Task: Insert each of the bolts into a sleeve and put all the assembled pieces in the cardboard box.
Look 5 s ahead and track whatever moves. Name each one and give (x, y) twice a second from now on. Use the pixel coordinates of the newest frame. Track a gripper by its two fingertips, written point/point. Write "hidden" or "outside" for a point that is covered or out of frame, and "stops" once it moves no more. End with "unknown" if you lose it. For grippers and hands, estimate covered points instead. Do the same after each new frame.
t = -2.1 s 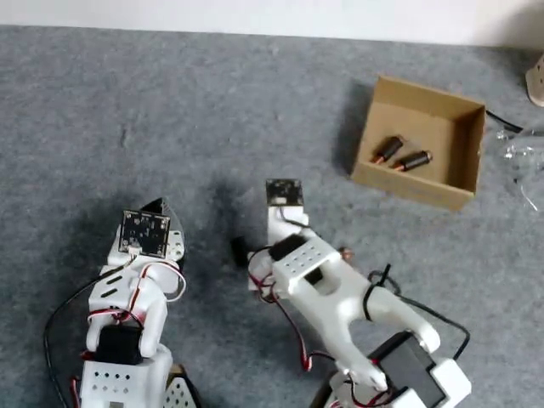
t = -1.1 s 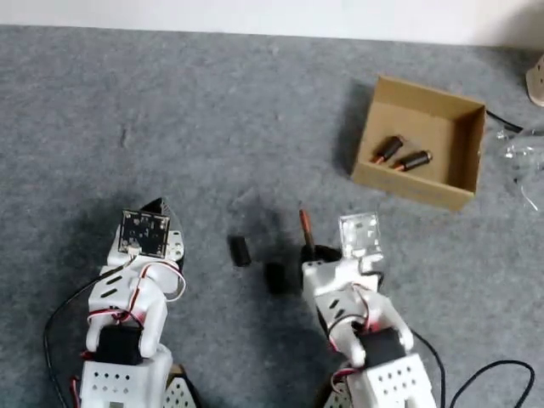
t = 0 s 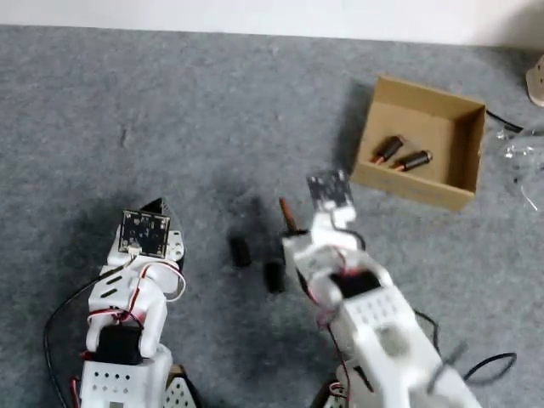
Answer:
copper bolt: (296, 229) (294, 231) hidden hidden hidden (284, 255) stops
black sleeve: (274, 277) (274, 277) (274, 277) hidden hidden hidden hidden hidden (323, 247) (360, 243) (386, 243)
left gripper: (162, 198)/(166, 199) (162, 198)/(166, 199) (162, 198)/(166, 199) (162, 198)/(166, 199) (162, 198)/(166, 199) (162, 198)/(166, 199) (162, 198)/(166, 199) (162, 198)/(166, 199) (162, 198)/(166, 199) (172, 200)/(176, 201) (214, 214)/(217, 217)
right gripper: (292, 234)/(303, 230) (290, 236)/(301, 232) (280, 254)/(289, 247) (277, 258)/(286, 250) (280, 260)/(287, 252) (273, 271)/(286, 265) (275, 275)/(291, 270) (289, 261)/(306, 256) (313, 246)/(332, 242) (349, 242)/(369, 240) (376, 240)/(396, 241)

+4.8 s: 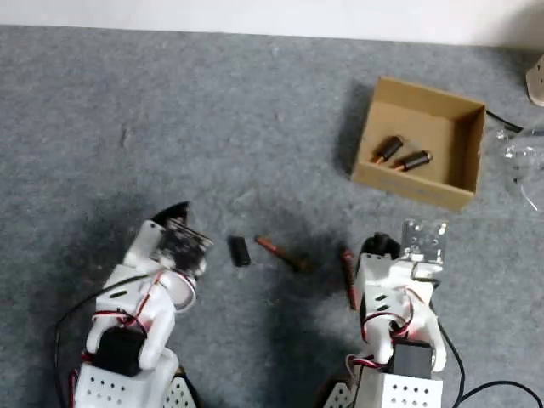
copper bolt: (284, 255) (284, 255) (284, 255) (284, 255) (284, 255) (284, 255) hidden hidden hidden hidden (269, 205)
black sleeve: (380, 243) (395, 242) (399, 240) (401, 239) (401, 239) (401, 239) (401, 239) (401, 239) (401, 239) (402, 237) (400, 229)
left gripper: (187, 202)/(191, 205) (253, 230)/(257, 236) (265, 235)/(264, 249) (275, 237)/(271, 259) (283, 240)/(276, 262) (287, 248)/(281, 261) (287, 251)/(282, 260) (287, 250)/(283, 260) (287, 245)/(284, 254) (282, 220)/(285, 229) (264, 200)/(275, 208)
right gripper: (370, 241)/(390, 241) (385, 239)/(405, 241) (388, 236)/(408, 240) (391, 235)/(411, 238) (391, 235)/(411, 238) (391, 235)/(411, 238) (391, 235)/(411, 238) (391, 235)/(411, 238) (391, 235)/(411, 238) (392, 233)/(411, 236) (390, 224)/(408, 226)

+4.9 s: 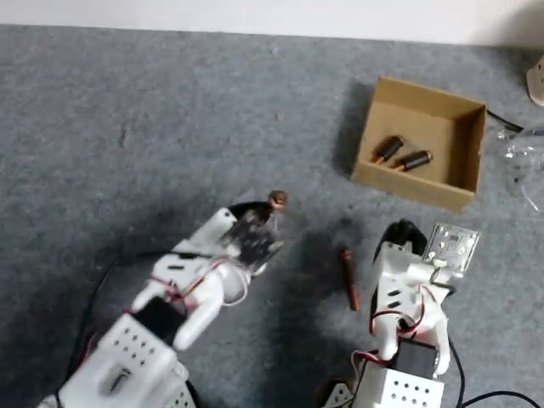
copper bolt: (272, 209) (257, 189) (266, 205) (280, 213) (266, 201) (253, 188) (256, 190) (258, 192) (253, 189) (254, 191) (258, 196)
black sleeve: (405, 230) (381, 224) (372, 217) (344, 216) (317, 221) (290, 226) (284, 224) (282, 221) (278, 222) (275, 223) (274, 226)
left gripper: (269, 204)/(278, 212) (247, 183)/(264, 192) (260, 200)/(273, 210) (272, 208)/(285, 220) (258, 196)/(274, 203) (243, 184)/(263, 186) (247, 189)/(268, 190) (248, 190)/(269, 191) (242, 185)/(263, 185) (242, 187)/(262, 186) (247, 193)/(266, 192)
right gripper: (394, 225)/(413, 227) (371, 221)/(389, 220) (362, 213)/(382, 213) (334, 213)/(354, 211) (307, 218)/(326, 213) (280, 223)/(298, 215) (275, 222)/(292, 212) (273, 219)/(290, 209) (268, 220)/(285, 210) (265, 222)/(282, 211) (264, 224)/(282, 213)

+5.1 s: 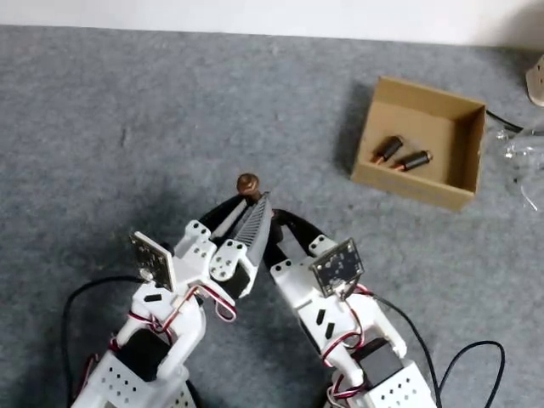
copper bolt: (258, 197) (254, 203) (254, 207) (260, 212) (265, 215) (264, 212) (265, 214) (266, 215) (269, 220) (279, 227) (303, 220)
black sleeve: (274, 226) (272, 229) (271, 233) (272, 235) (273, 235) (274, 233) (275, 233) (275, 233) (275, 233) (280, 230) (303, 220)
left gripper: (247, 195)/(267, 193) (243, 199)/(263, 197) (243, 204)/(262, 202) (251, 209)/(268, 208) (259, 213)/(274, 213) (255, 210)/(272, 209) (255, 212)/(273, 210) (255, 213)/(273, 212) (252, 211)/(283, 216) (232, 199)/(285, 213) (182, 175)/(216, 168)
right gripper: (264, 224)/(281, 213) (262, 227)/(279, 216) (261, 231)/(278, 220) (262, 232)/(280, 223) (264, 233)/(283, 225) (264, 232)/(284, 222) (264, 232)/(284, 222) (264, 232)/(284, 222) (265, 230)/(284, 220) (270, 225)/(289, 216) (292, 216)/(311, 208)

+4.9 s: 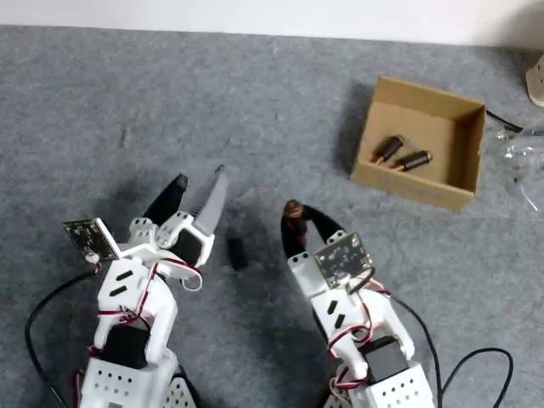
copper bolt: (297, 223) (329, 209) (352, 204) (369, 199) (362, 182) hidden hidden hidden hidden hidden (413, 173)
black sleeve: (297, 223) (328, 212) (351, 208) (368, 204) (360, 189) hidden hidden hidden hidden hidden (421, 175)
left gripper: (183, 176)/(224, 167) (180, 171)/(184, 172) (185, 200)/(189, 202) (185, 200)/(190, 201) (185, 200)/(190, 201) (184, 195)/(189, 195) (184, 195)/(189, 195) (184, 195)/(189, 195) (184, 195)/(189, 195) (167, 192)/(171, 192) (139, 187)/(143, 188)
right gripper: (285, 218)/(304, 210) (319, 205)/(339, 200) (342, 200)/(363, 198) (360, 196)/(380, 196) (351, 186)/(371, 184) (408, 133)/(423, 140) (414, 156)/(419, 168) (419, 160)/(421, 178) (418, 150)/(427, 167) (356, 166)/(373, 173) (258, 205)/(280, 201)

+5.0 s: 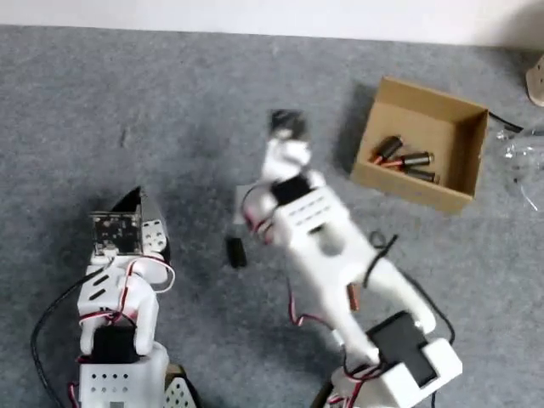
black sleeve: (236, 252) hidden hidden hidden hidden (296, 224) (365, 226) (385, 227) (389, 231) (393, 235) (400, 236)
left gripper: (139, 187)/(143, 188) (135, 187)/(139, 187) (135, 187)/(139, 187) (135, 187)/(139, 187) (135, 187)/(139, 187) (135, 187)/(139, 187) (170, 186)/(174, 187) (177, 187)/(181, 188) (175, 206)/(179, 207) (172, 229)/(176, 230) (170, 265)/(174, 266)
right gripper: (258, 205)/(280, 201) (224, 248)/(248, 243) (225, 256)/(248, 250) (229, 254)/(245, 251) (238, 250)/(254, 246) (286, 230)/(305, 228) (354, 226)/(374, 230) (374, 226)/(392, 232) (378, 229)/(397, 236) (382, 232)/(400, 240) (388, 233)/(407, 242)

